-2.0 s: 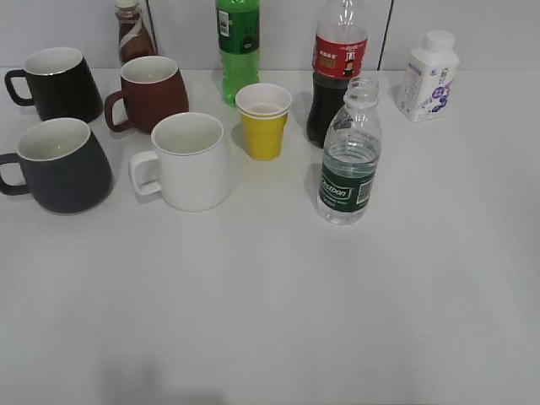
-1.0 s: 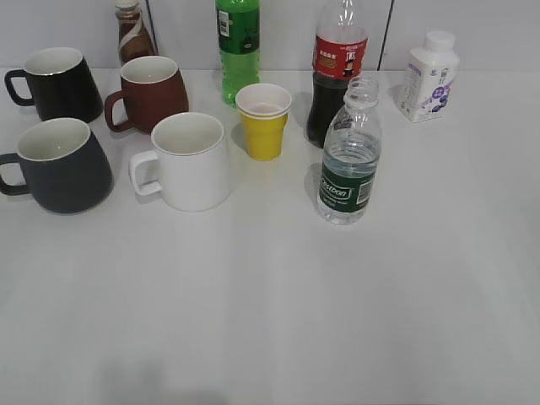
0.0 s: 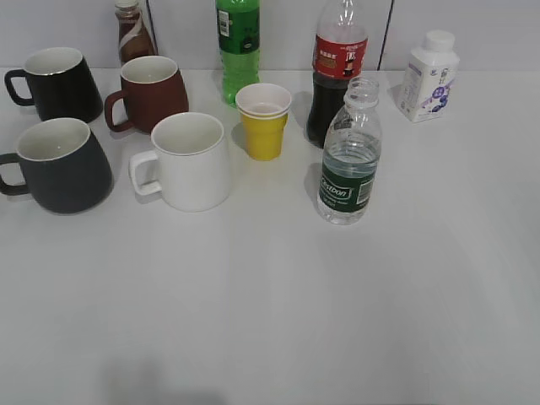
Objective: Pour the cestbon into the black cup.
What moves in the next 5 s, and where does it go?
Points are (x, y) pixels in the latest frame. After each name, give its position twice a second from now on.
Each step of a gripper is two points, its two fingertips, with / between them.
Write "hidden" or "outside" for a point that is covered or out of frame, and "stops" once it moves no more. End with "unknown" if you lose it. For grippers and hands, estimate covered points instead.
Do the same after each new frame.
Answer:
dark gray mug: (61, 165) (61, 165) (61, 165) (61, 165) (61, 165) (71, 172) (65, 154) (62, 141) (64, 142) (64, 139) (64, 134)
robot's left gripper: outside outside outside outside/(6, 187) outside/(18, 175) (21, 169)/(25, 169) (15, 135)/(19, 136) (14, 118)/(18, 118) (16, 118)/(20, 119) (16, 118)/(20, 119) (15, 105)/(18, 106)
robot's right gripper: outside outside outside outside outside outside outside outside (528, 157)/outside (410, 185)/(463, 162) (329, 173)/(378, 159)

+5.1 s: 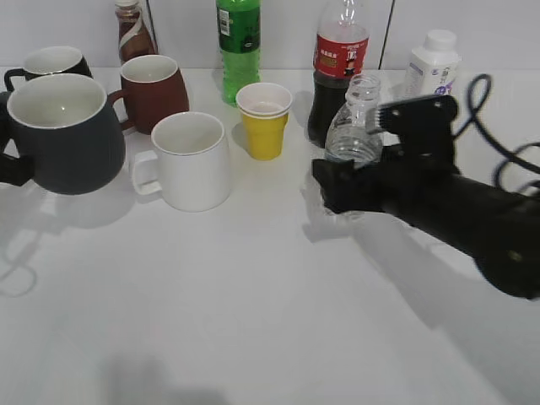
dark gray mug: (64, 133) (161, 180) (194, 198) (202, 207) (215, 220) (214, 223) (211, 218) (211, 216) (147, 127) (52, 100) (63, 150)
clear Cestbon water bottle: (352, 153) (308, 102) (295, 98) (294, 100) (290, 92) (281, 68) (280, 63) (291, 87) (324, 39) (389, 78) (398, 87)
robot's left gripper: (17, 104)/(21, 105) (137, 154)/(140, 157) (158, 151)/(161, 153) (168, 156)/(171, 159) (181, 166)/(184, 169) (180, 168)/(184, 171) (177, 161)/(180, 164) (177, 161)/(180, 164) (124, 98)/(127, 100) outside (26, 148)/(29, 149)
robot's right gripper: (321, 167)/(364, 156) (298, 140)/(324, 110) (280, 121)/(285, 74) (286, 119)/(281, 72) (284, 106)/(273, 60) (284, 66)/(271, 18) (283, 57)/(269, 9) (286, 97)/(284, 48) (280, 43)/(318, 28) (362, 88)/(398, 79) (363, 100)/(399, 92)

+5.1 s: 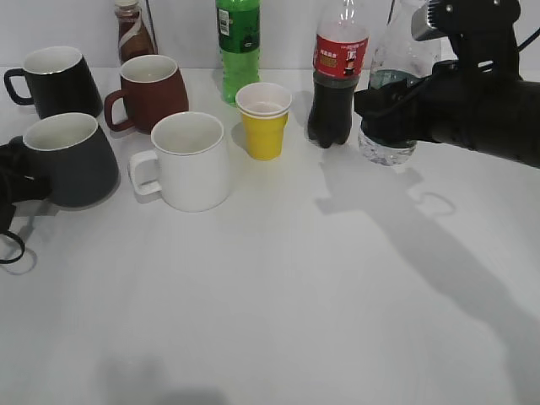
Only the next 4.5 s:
clear Cestbon water bottle: (398, 87) (397, 87) (395, 120) (396, 162) stops
robot's left gripper: (26, 149)/(29, 149) (8, 168)/(31, 169) outside/(14, 178) outside/(9, 177) outside outside stops
robot's right gripper: (363, 100)/(399, 92) (363, 99)/(398, 91) (353, 136)/(386, 129) (361, 179)/(395, 169) (367, 129)/(415, 111) (497, 77)/outside outside stops

